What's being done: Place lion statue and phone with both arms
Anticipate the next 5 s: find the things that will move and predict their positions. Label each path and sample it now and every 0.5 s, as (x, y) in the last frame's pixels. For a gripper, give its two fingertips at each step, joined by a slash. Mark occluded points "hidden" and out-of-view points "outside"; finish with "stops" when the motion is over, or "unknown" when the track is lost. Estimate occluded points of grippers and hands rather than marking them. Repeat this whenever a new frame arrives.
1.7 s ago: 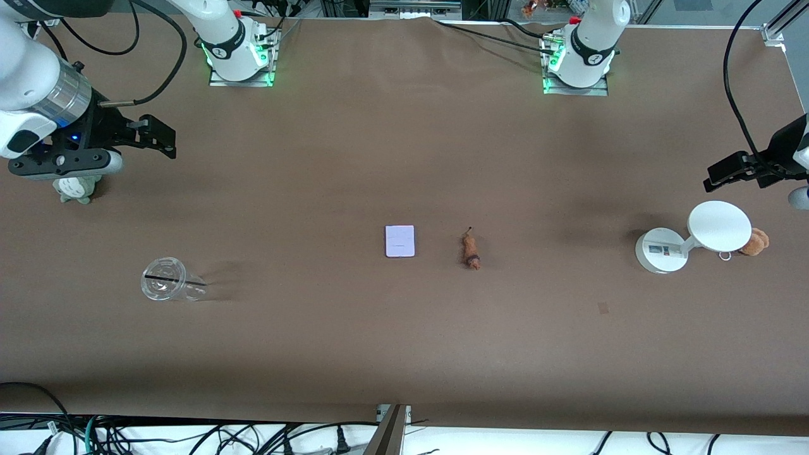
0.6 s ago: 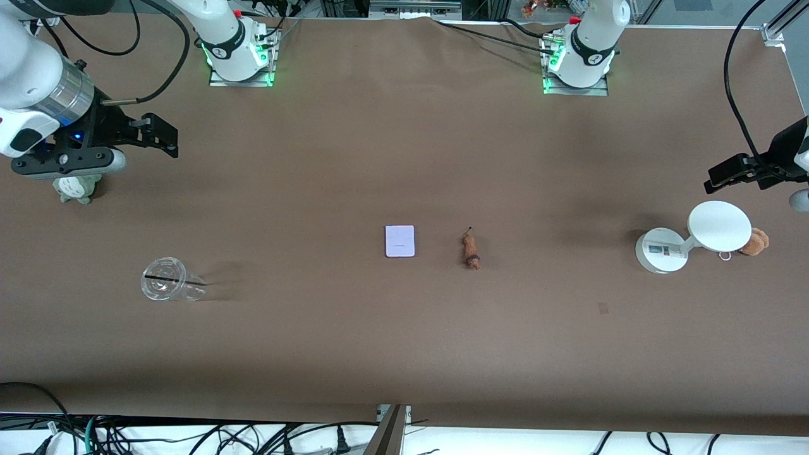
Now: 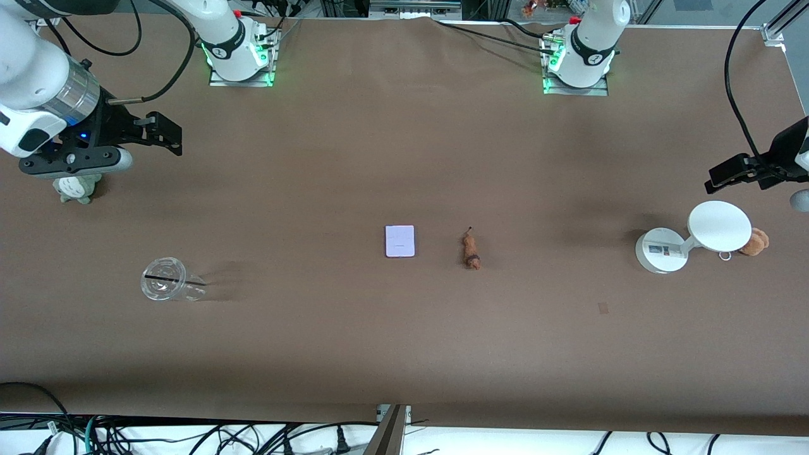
lavender folded phone: (399, 240) (399, 240) (399, 240) (399, 240) (399, 240) (399, 240) (402, 241) (398, 248) (358, 267) (293, 281) (268, 282)
robot's left gripper: (708, 189)/(757, 184) (708, 189)/(757, 184) (708, 189)/(757, 184) (707, 190)/(756, 185) (700, 194)/(748, 190) (690, 202)/(737, 198) (692, 209)/(739, 205) (657, 213)/(699, 211) (604, 232)/(644, 228) (530, 248)/(568, 241) (487, 250)/(524, 244)
robot's right gripper: (128, 157)/(178, 152) (128, 157)/(178, 152) (136, 159)/(185, 153) (273, 204)/(314, 202) (363, 230)/(398, 231) (376, 236)/(409, 236) (389, 240)/(421, 239) (390, 244)/(418, 243) (349, 267)/(379, 265) (277, 281)/(306, 275) (245, 281)/(274, 276)

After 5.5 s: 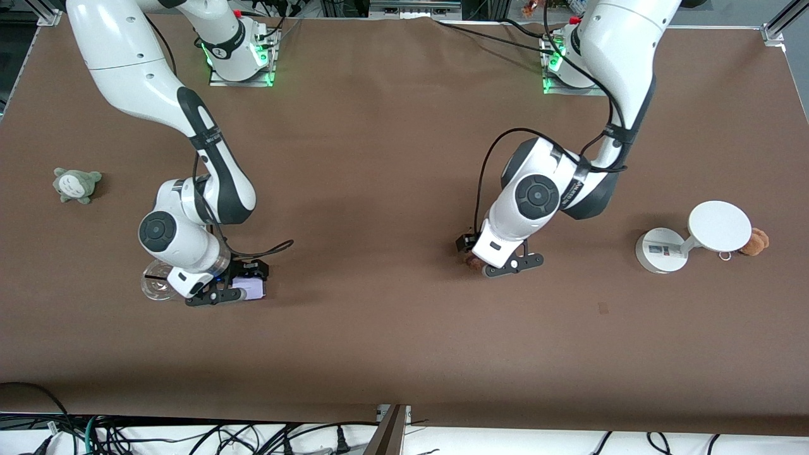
small brown lion statue: (470, 250) hidden hidden hidden hidden hidden (604, 270) (618, 266) (627, 258) stops
robot's left gripper: (465, 248)/(499, 241) (456, 250)/(489, 243) (452, 254)/(485, 248) (454, 259)/(485, 254) (462, 260)/(475, 257) (487, 269)/(500, 267) (567, 281)/(581, 281) (616, 269)/(630, 268) (621, 266)/(634, 264) stops
robot's right gripper: (235, 282)/(263, 278) (229, 282)/(257, 279) (226, 282)/(259, 278) (214, 272)/(251, 268) (166, 214)/(209, 213) (102, 162)/(151, 160) (96, 165)/(146, 163) (111, 161)/(160, 158) (111, 154)/(159, 151) stops

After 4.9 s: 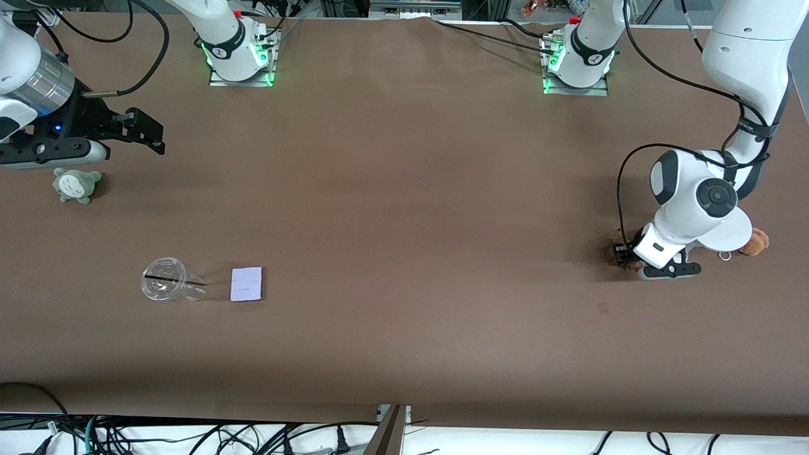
robot's left gripper: (618, 261)/(631, 261) (612, 261)/(639, 259) (601, 259)/(635, 256) (618, 249)/(658, 244) (667, 224)/(715, 218) (694, 210)/(744, 207) (679, 187)/(729, 182) (677, 177)/(725, 171) (673, 178)/(722, 173) stops

